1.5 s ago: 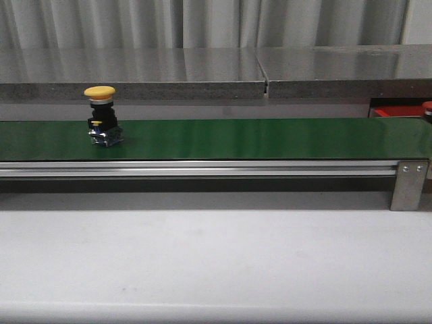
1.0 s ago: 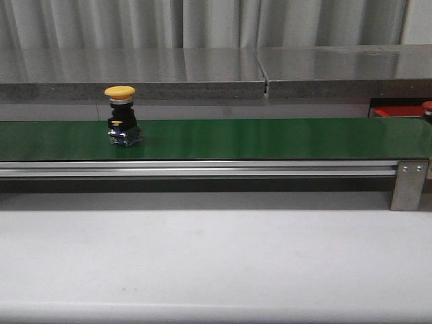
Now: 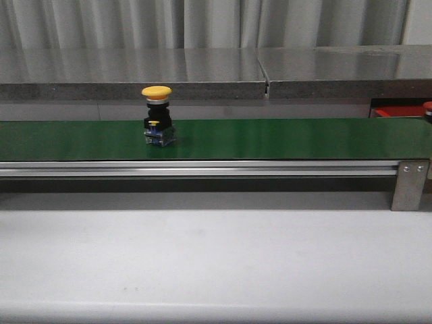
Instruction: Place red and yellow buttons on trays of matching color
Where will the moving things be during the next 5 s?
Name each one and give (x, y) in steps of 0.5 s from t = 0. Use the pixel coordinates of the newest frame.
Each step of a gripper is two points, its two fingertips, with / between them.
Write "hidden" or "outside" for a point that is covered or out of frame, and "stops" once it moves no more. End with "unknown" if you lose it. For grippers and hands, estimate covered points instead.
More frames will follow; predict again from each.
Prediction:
yellow mushroom push button: (159, 116) (177, 116) (195, 116) (213, 115) (232, 115) (250, 115) (269, 115) (281, 109) (293, 104) (375, 63) hidden
red mushroom push button: hidden hidden hidden (1, 136) (9, 129) (20, 125) (36, 125) (55, 125) (74, 124) (95, 124) (115, 124)
robot's right gripper: outside outside outside outside outside outside (322, 46)/(356, 45) (277, 95)/(308, 89) (280, 95)/(299, 91) (345, 35)/(367, 33) outside

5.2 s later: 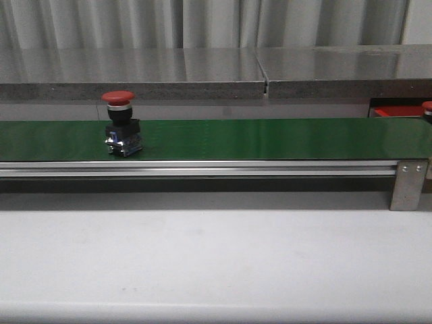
red mushroom push button: (122, 124) (142, 124) (163, 124) (181, 124) (202, 124) (222, 123) (242, 123) (262, 123) (282, 118) (304, 97) (326, 75)
robot's right gripper: outside outside outside outside outside outside (401, 28)/outside (343, 26)/(375, 23) (303, 108)/(326, 99) (287, 113)/(304, 108) (315, 64)/(334, 60)

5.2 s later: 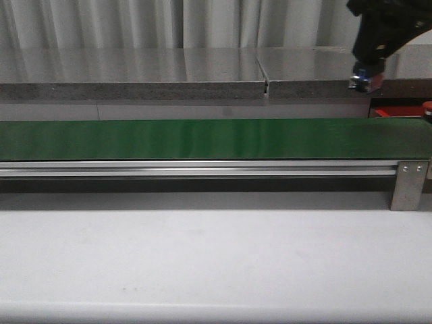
robot's right gripper: (362, 47)/(382, 45) outside outside outside outside outside outside outside outside outside outside

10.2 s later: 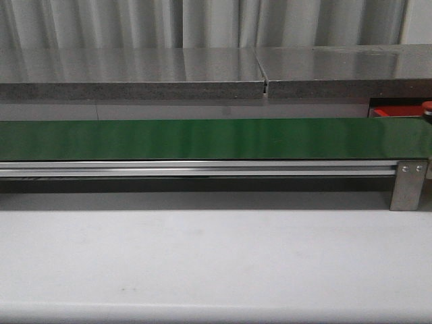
red mushroom push button: hidden hidden hidden hidden hidden hidden hidden hidden hidden (1, 133) (13, 127)

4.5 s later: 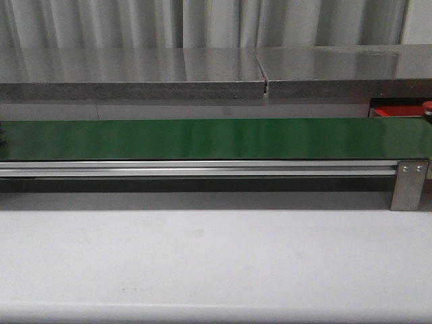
red mushroom push button: (1, 133) (13, 127) (24, 122) (41, 118) (59, 118) (78, 118) (94, 118) (110, 118) (128, 118) (146, 118) (165, 118)

